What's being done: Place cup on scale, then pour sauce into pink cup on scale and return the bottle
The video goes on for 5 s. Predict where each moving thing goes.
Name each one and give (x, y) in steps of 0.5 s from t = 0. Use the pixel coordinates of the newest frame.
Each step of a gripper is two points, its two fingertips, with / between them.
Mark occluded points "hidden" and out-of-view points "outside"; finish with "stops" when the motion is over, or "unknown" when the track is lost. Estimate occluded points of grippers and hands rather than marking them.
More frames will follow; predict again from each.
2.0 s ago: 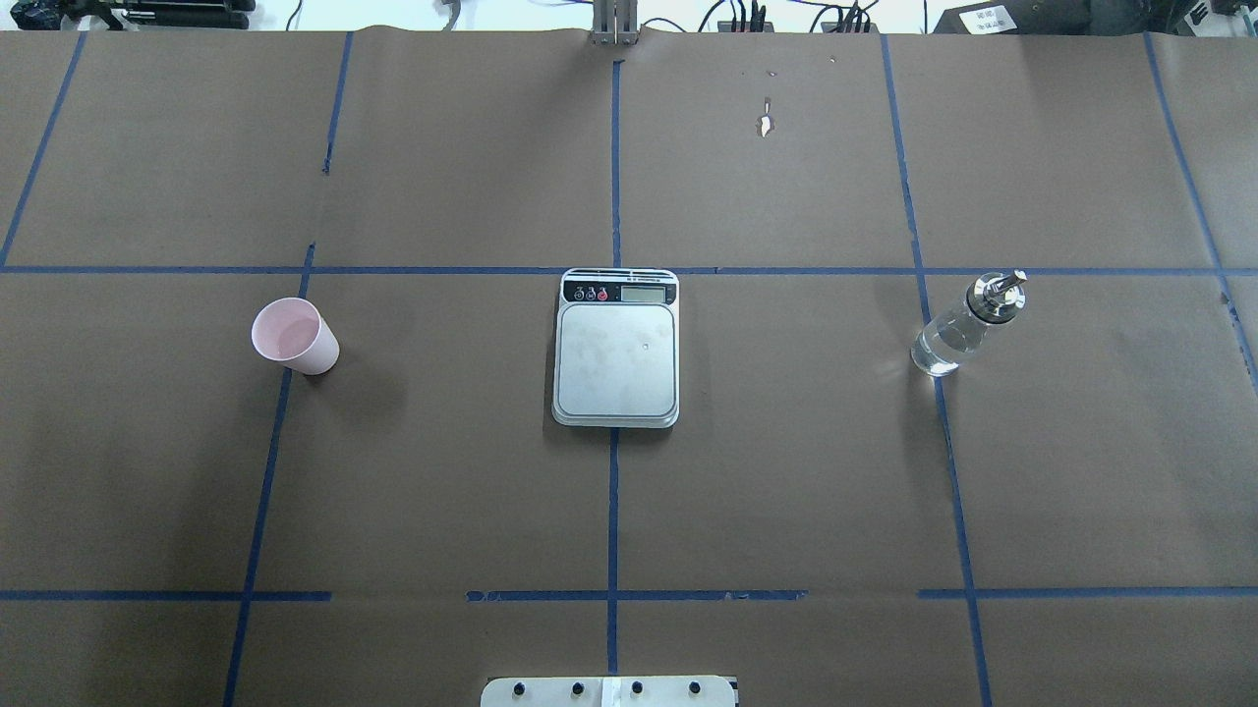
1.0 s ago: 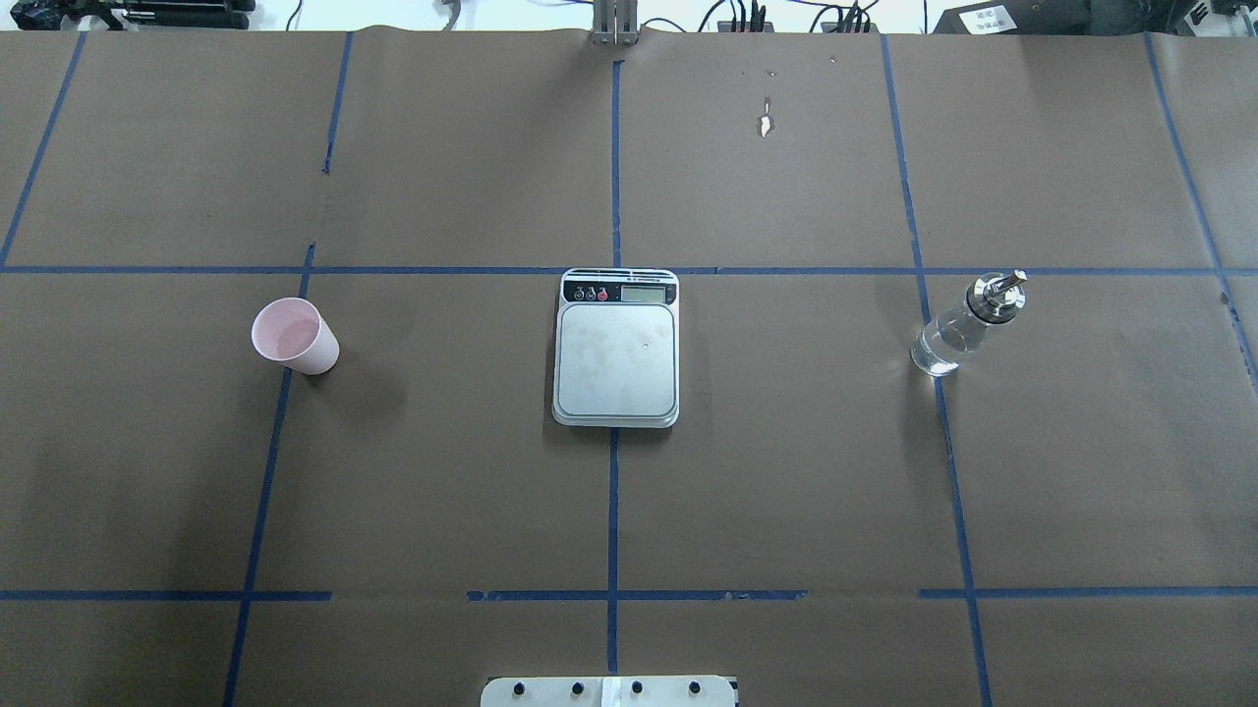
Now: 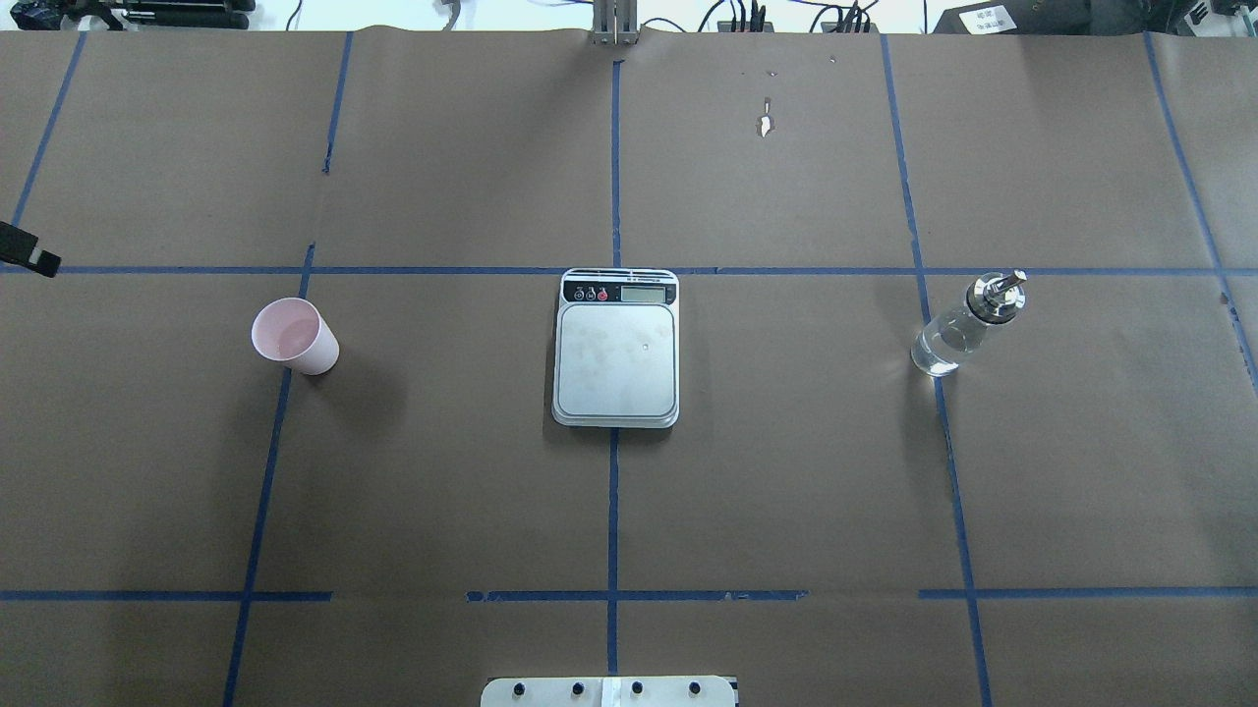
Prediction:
pink cup: (295, 336) (295, 336) (295, 336) (297, 336) (299, 337) (302, 338) (313, 323) (398, 307) (504, 318) (609, 330) (608, 332)
robot's left gripper: outside/(40, 269) (140, 286)/(211, 295) (215, 307)/(284, 311) (220, 315)/(284, 319) (229, 325)/(285, 329) (258, 337)/(276, 339) (274, 326)/(276, 326) (370, 305)/(373, 304) (511, 315)/(514, 314) (570, 327)/(573, 326) (576, 333)/(584, 333)

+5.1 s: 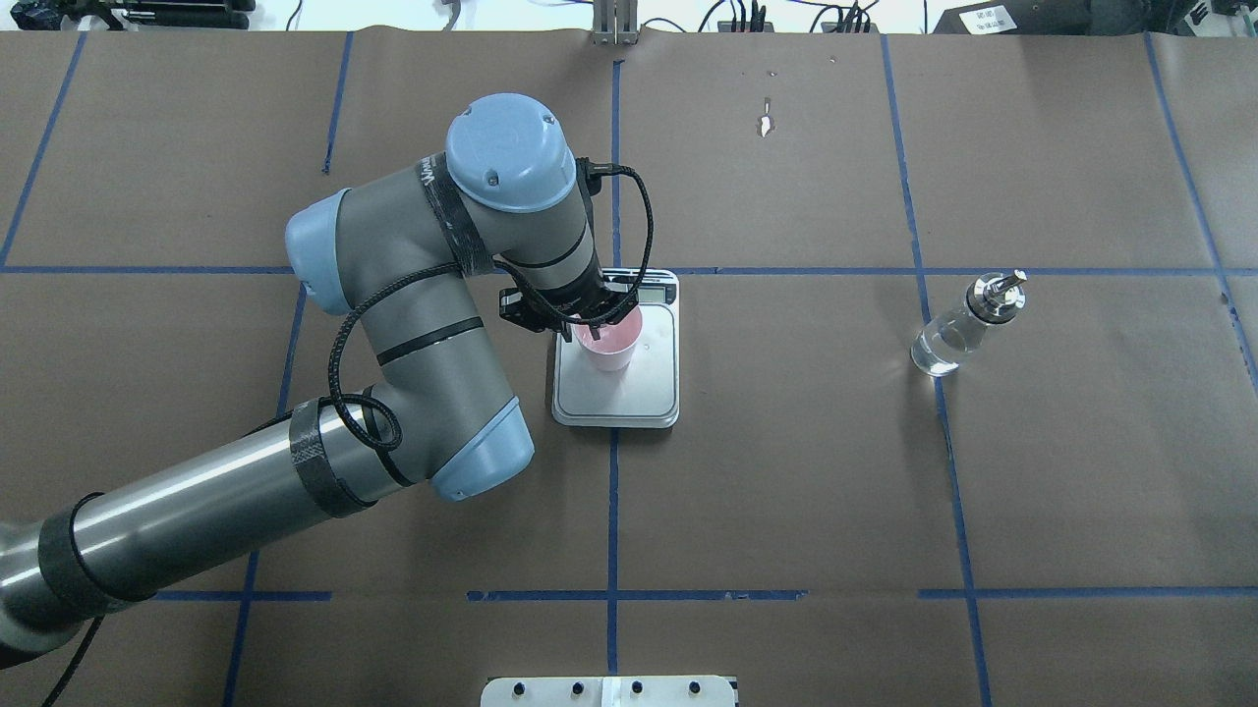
robot's left gripper: (574, 333)/(587, 332) (528, 293)/(587, 286) (419, 231)/(482, 222) (377, 205)/(440, 195) (371, 210)/(433, 200) (374, 210)/(437, 201) (379, 209)/(442, 199) (380, 209)/(442, 200) (375, 212)/(438, 202) stops
robot's right gripper: outside outside outside (1207, 205)/outside (1082, 226)/(1143, 197) (1108, 303)/(1156, 280) (1067, 388)/(1111, 358) (984, 432)/(1034, 399) (970, 396)/(1033, 371) (972, 379)/(1041, 358) (949, 370)/(1017, 353)

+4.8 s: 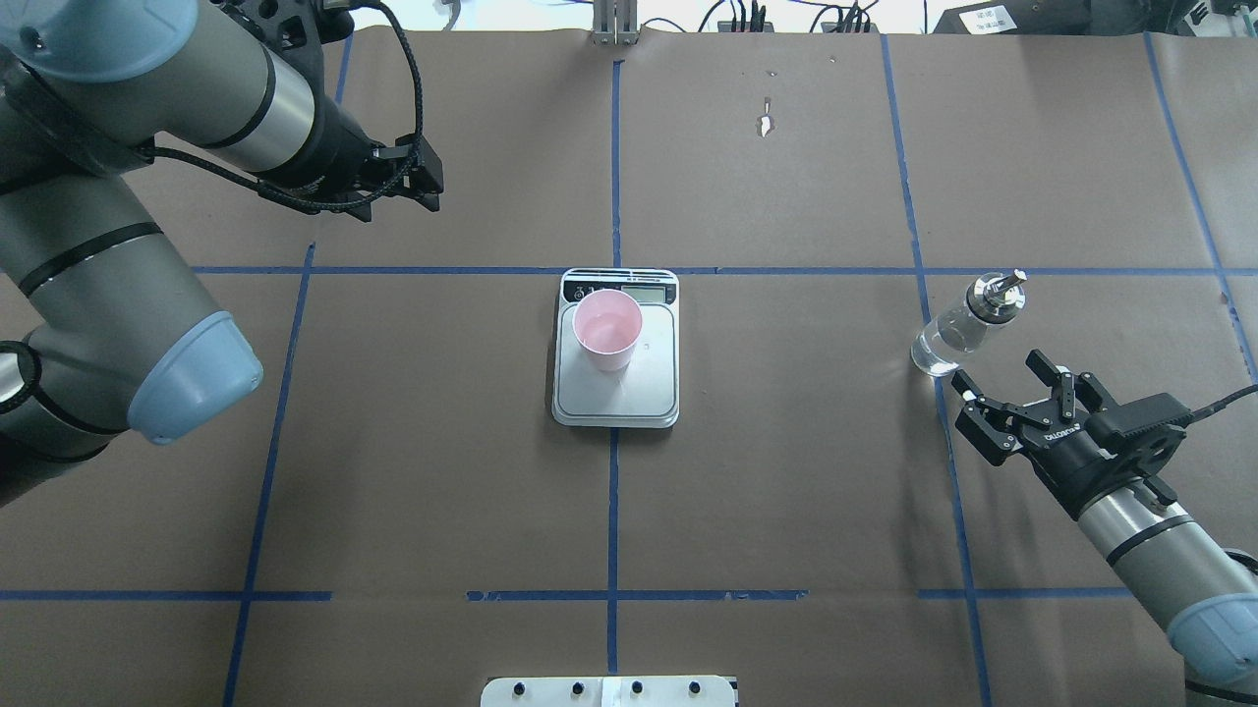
clear glass bottle with metal spout: (965, 328) (965, 328) (965, 328) (965, 328) (965, 328) (964, 327) (962, 326) (959, 324) (912, 293) (864, 261) (816, 240)
robot's right gripper: (958, 374)/(1026, 355) (949, 371)/(1019, 354) (950, 370)/(1018, 354) (936, 357)/(1004, 343) (923, 344)/(991, 332) (916, 333)/(983, 323) (919, 326)/(985, 316) (912, 321)/(964, 313) (907, 303)/(952, 297) (842, 260)/(888, 255) (759, 247)/(809, 240)

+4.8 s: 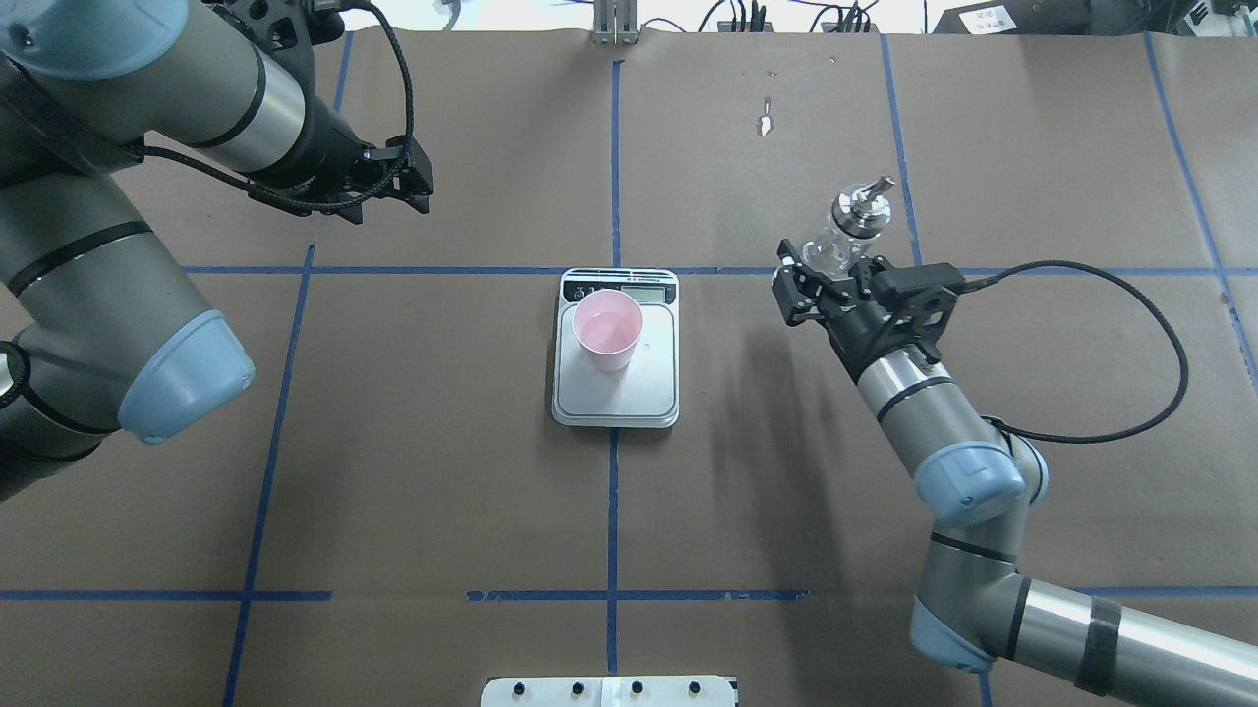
clear glass bottle with metal spout: (837, 243) (790, 236) (742, 230) (712, 223) (710, 220) (711, 220) (727, 246) (736, 263) (736, 270) (740, 266) (745, 264)
robot's left gripper: (361, 213)/(423, 204) (351, 215)/(409, 206) (338, 209)/(395, 203) (335, 209)/(393, 202) (335, 208)/(393, 202) (337, 211)/(395, 205) stops
robot's right gripper: (788, 246)/(835, 241) (735, 247)/(788, 238) (708, 245)/(762, 229) (695, 238)/(749, 221) (688, 235)/(743, 217) (701, 236)/(752, 211) (722, 252)/(763, 220) (743, 262)/(772, 226) (745, 270)/(766, 233) (752, 262)/(767, 224) (761, 259)/(769, 222)

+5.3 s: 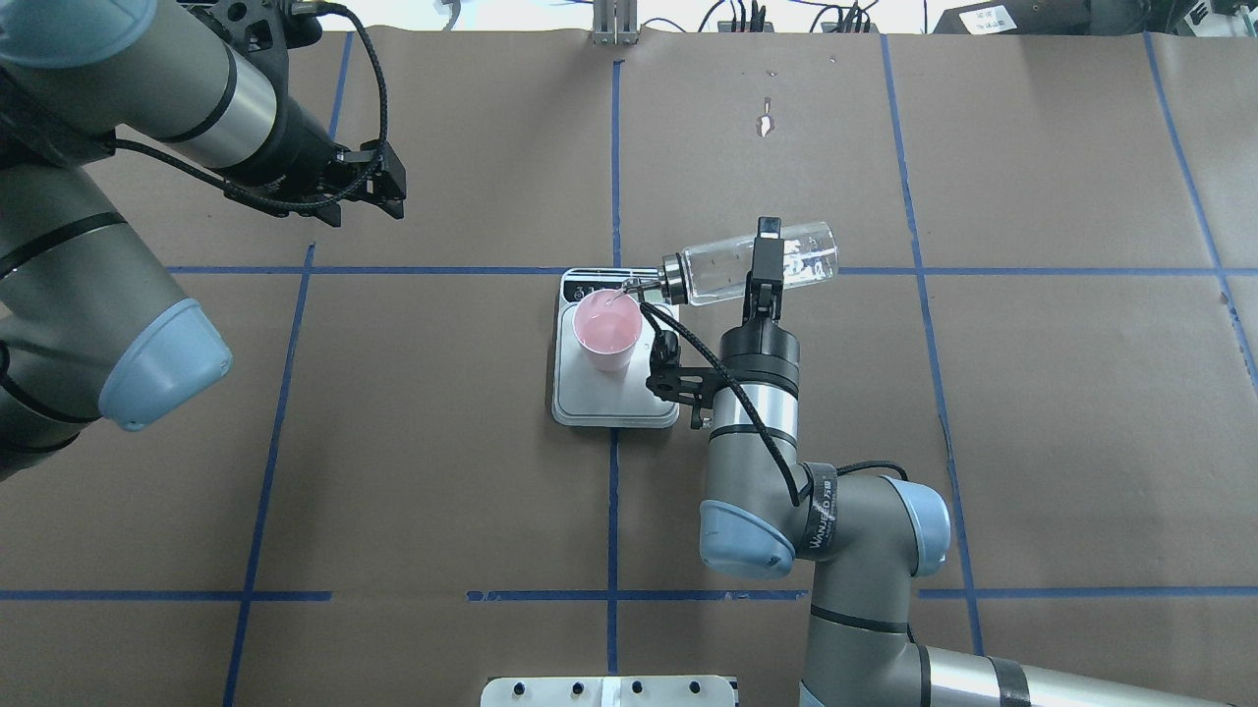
robot's right gripper: (763, 258)/(768, 220) (767, 249)/(768, 213) (773, 244)/(767, 208) (776, 240)/(763, 205) (776, 238)/(761, 203) (775, 237)/(761, 202) (773, 233)/(761, 196) (765, 243)/(767, 205) (758, 259)/(774, 221) (739, 275)/(771, 241) (725, 267)/(775, 241)

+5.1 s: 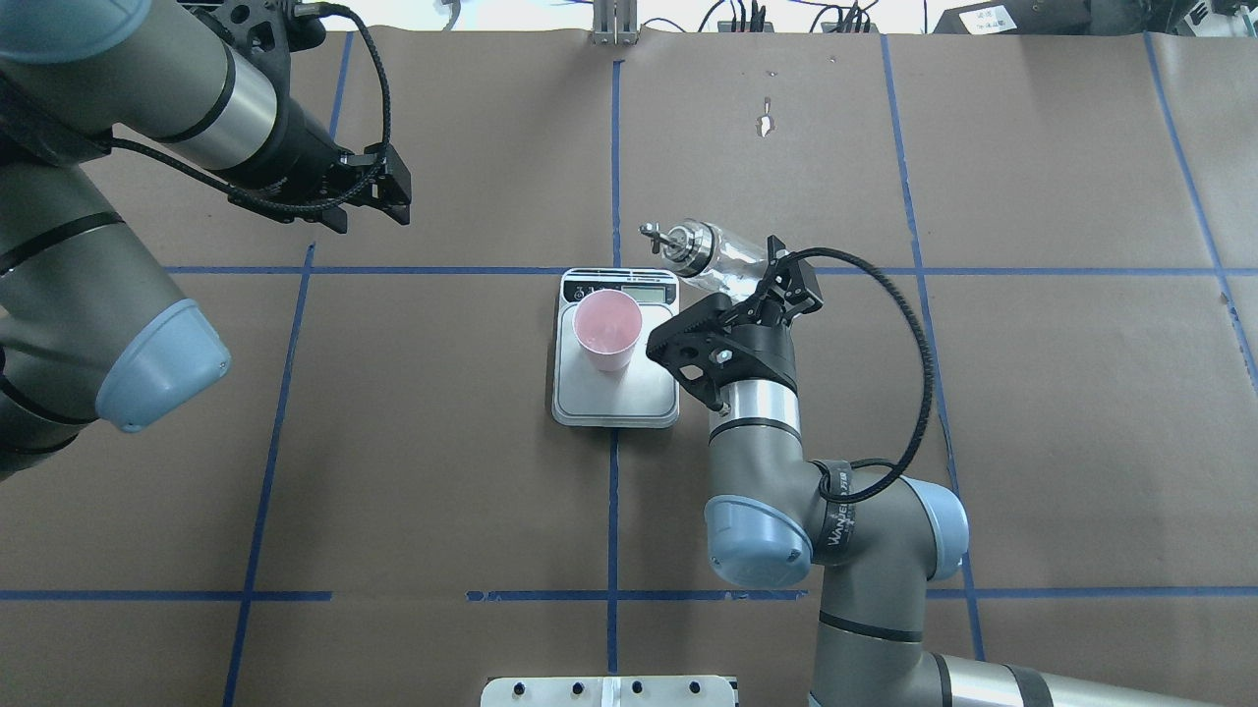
clear glass bottle with metal spout: (731, 265) (787, 247) (854, 269) (897, 280) (934, 295) (943, 300) (943, 302) (943, 304) (942, 307) stops
robot's right gripper: (725, 266)/(777, 241) (749, 252)/(810, 245) (809, 270)/(866, 270) (859, 280)/(915, 282) (892, 289)/(944, 292) (902, 291)/(954, 294) (905, 296)/(957, 298) stops

